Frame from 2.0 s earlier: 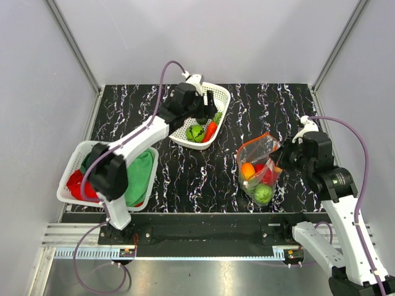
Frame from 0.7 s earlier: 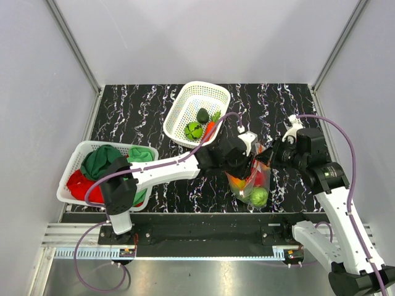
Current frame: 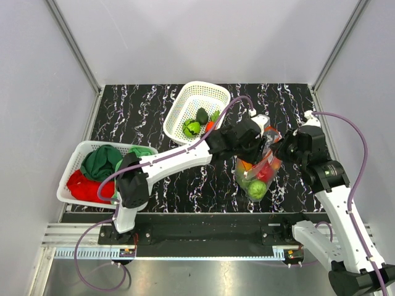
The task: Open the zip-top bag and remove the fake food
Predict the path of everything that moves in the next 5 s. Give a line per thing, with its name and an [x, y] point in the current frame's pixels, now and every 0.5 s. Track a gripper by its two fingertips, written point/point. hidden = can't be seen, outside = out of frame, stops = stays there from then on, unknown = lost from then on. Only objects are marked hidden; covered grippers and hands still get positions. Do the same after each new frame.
clear zip-top bag with orange zipper: [259, 164] [258, 167] [255, 171] [252, 172] [251, 173] [251, 175] [252, 178] stops
orange and green mango: [246, 170] [246, 177] [246, 178] [244, 178] [244, 182] [243, 186] [242, 186] [246, 172] [228, 130] [208, 97] [207, 105]
red-orange apple: [273, 162] [272, 160] [267, 162] [265, 163] [264, 163] hidden hidden [265, 179] stops
light green cabbage: [257, 189] [264, 189] [266, 188] [266, 189] [267, 189] [266, 191] [264, 194] [263, 196] stops
robot's left gripper: [254, 156]/[261, 159] [243, 167]/[252, 172] [237, 172]/[247, 178] [244, 169]/[251, 171] [235, 173]/[249, 178] [237, 176]/[252, 181] [242, 177]/[251, 180] [245, 158]/[254, 164] [227, 121]/[238, 126] [195, 89]/[205, 85] [195, 104]/[208, 96]
robot's right gripper: [272, 146]/[272, 146] [271, 145]/[271, 145] [262, 151]/[262, 151] [251, 149]/[251, 149] [251, 152]/[251, 152] [252, 161]/[252, 161] [254, 161]/[254, 161] [259, 160]/[259, 160] stops

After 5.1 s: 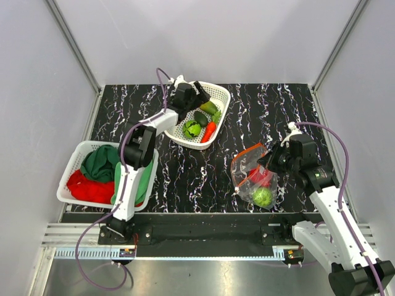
clear zip-top bag with orange zipper: [254, 176] [254, 175] [253, 176] [236, 175] [230, 176] [230, 175] [233, 174] [236, 171] [238, 173] [241, 170] [244, 167]
red bell pepper: [260, 176] [261, 176] [262, 177] [239, 177] [230, 177] [231, 175] [233, 175] [236, 171] [239, 167] [246, 159] [232, 120]
red-orange apple: [264, 179] [264, 179] [264, 178] hidden hidden hidden hidden hidden [241, 175] [241, 169] [243, 165]
light green cabbage: [262, 197] [263, 197] [264, 198] [243, 196] [230, 195] [227, 194] [230, 194] [231, 191] [231, 192] [230, 190] [233, 187]
robot's left gripper: [195, 103]/[208, 96] [201, 100]/[211, 97] [246, 154]/[246, 155] [244, 166]/[245, 167] [231, 171]/[240, 177] [220, 166]/[235, 174] [222, 168]/[239, 177] [230, 166]/[241, 172] [239, 168]/[239, 168] [243, 152]/[244, 153] [223, 110]/[224, 111]
robot's right gripper: [259, 161]/[259, 161] [259, 160]/[259, 160] [258, 158]/[258, 158] [246, 157]/[246, 157] [246, 163]/[246, 163] [247, 164]/[247, 164] [247, 161]/[247, 161] [248, 162]/[248, 162] [254, 167]/[254, 167] [259, 169]/[259, 169] [264, 166]/[264, 166]

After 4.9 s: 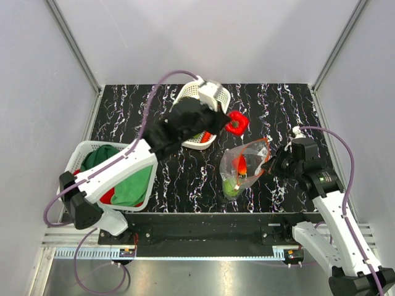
clear zip-top bag with orange zipper: [243, 167] [251, 164] [256, 163] [252, 164] [249, 166] [246, 168] [245, 171] [248, 174] [250, 175] [246, 169] [247, 167]
red bell pepper: [236, 123] [209, 107] [192, 100] [196, 101] stops
red-orange apple: [241, 165] [253, 166] [259, 166] [255, 166] [252, 167] [249, 170] [249, 171] hidden hidden hidden hidden
light green cabbage: [231, 187] [242, 186] [249, 186] [249, 186] [248, 188] [246, 191] [246, 192] [246, 192] [246, 190] [237, 186] [234, 184]
robot's left gripper: [230, 118]/[230, 119] [196, 94]/[197, 94] [182, 98]/[191, 95] [198, 104]/[207, 103] [249, 152]/[252, 154] [242, 157]/[248, 159] [238, 161]/[247, 165] [246, 167]/[256, 170] [247, 171]/[261, 174] [245, 166]/[257, 170] [251, 152]/[262, 159]
robot's right gripper: [263, 166]/[263, 166] [268, 160]/[268, 160] [270, 158]/[270, 158] [266, 159]/[266, 159] [259, 158]/[259, 158] [253, 159]/[253, 159] [251, 162]/[251, 162] [257, 165]/[257, 165] [259, 167]/[259, 167] [261, 167]/[261, 167] [263, 167]/[263, 167]

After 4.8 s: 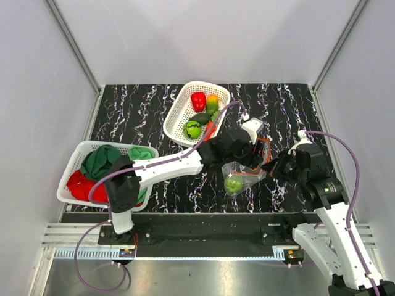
clear zip-top bag with orange zipper: [246, 167] [247, 167] [248, 165] [248, 165] [248, 165] [248, 166] [247, 164] [246, 167] [247, 177] [246, 181] [244, 178]
red-orange apple: hidden [259, 135] [216, 103] [188, 117] [180, 124] stops
light green cabbage: [233, 184] [234, 183] [235, 183] [235, 183] [235, 183] [235, 183] [241, 181] [246, 179] [250, 193] [251, 199] [252, 195]
robot's left gripper: [250, 153]/[262, 159] [258, 132]/[266, 139] [209, 99]/[220, 100] [174, 115]/[186, 114] [167, 123]/[183, 123] [220, 128]/[227, 131] [251, 150]/[252, 152] [244, 167]/[247, 169] [242, 173]/[248, 177] [243, 183]/[253, 188] [235, 177]/[245, 181]
robot's right gripper: [263, 167]/[263, 167] [264, 166]/[264, 166] [266, 165]/[266, 165] [266, 165]/[266, 165] [265, 166]/[265, 166] [263, 166]/[263, 166] [259, 155]/[259, 155] [254, 154]/[254, 154] [250, 155]/[250, 155] [250, 158]/[250, 158] [241, 145]/[246, 146]

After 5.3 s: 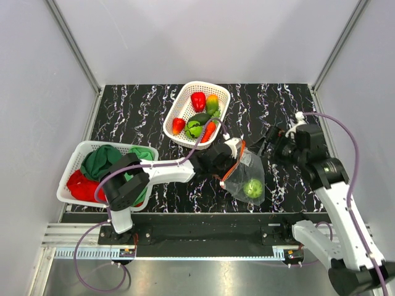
clear zip-top bag with orange zipper: [244, 174] [241, 173] [242, 176] [243, 178] [243, 177] [242, 175] [241, 173] [238, 164] [235, 152] [231, 142] [230, 145]
light green cabbage: [253, 188] [252, 189] [252, 190] [251, 190] [249, 188] [247, 183] [245, 179] [242, 171] [238, 163] [234, 155] [233, 153]
robot's left gripper: [237, 176]/[247, 179] [236, 175]/[247, 178] [240, 182]/[252, 185] [244, 187]/[255, 190] [245, 186]/[256, 188] [241, 183]/[252, 187] [241, 174]/[252, 180] [228, 148]/[239, 152] [232, 151]/[242, 153] [229, 152]/[237, 154] [227, 150]/[235, 151]
robot's right gripper: [250, 148]/[266, 156] [278, 169]/[286, 176] [268, 196]/[268, 196] [261, 192]/[261, 192] [260, 194]/[260, 194] [263, 185]/[264, 186] [262, 179]/[263, 180] [251, 169]/[265, 182] [248, 162]/[259, 171] [250, 156]/[258, 166] [254, 152]/[257, 165]

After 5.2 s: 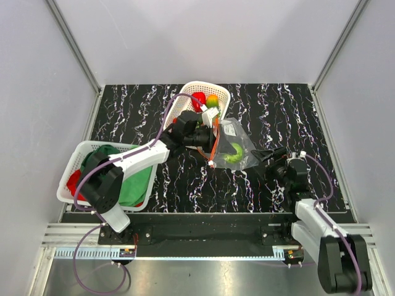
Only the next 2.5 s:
clear zip-top bag with orange zipper: [229, 146] [235, 145] [245, 142] [255, 139] [246, 139] [238, 139]
light green cabbage: [233, 153] [225, 143] [208, 125] [191, 107] [188, 109] [188, 111]
robot's left gripper: [228, 151]/[236, 151] [227, 151]/[235, 152] [193, 131]/[204, 130] [184, 108]/[196, 105] [175, 113]/[192, 109] [189, 129]/[208, 130]
robot's right gripper: [253, 151]/[254, 165] [254, 151]/[254, 151] [273, 143]/[273, 143] [283, 140]/[285, 142] [277, 133]/[293, 145] [255, 139]/[276, 145]

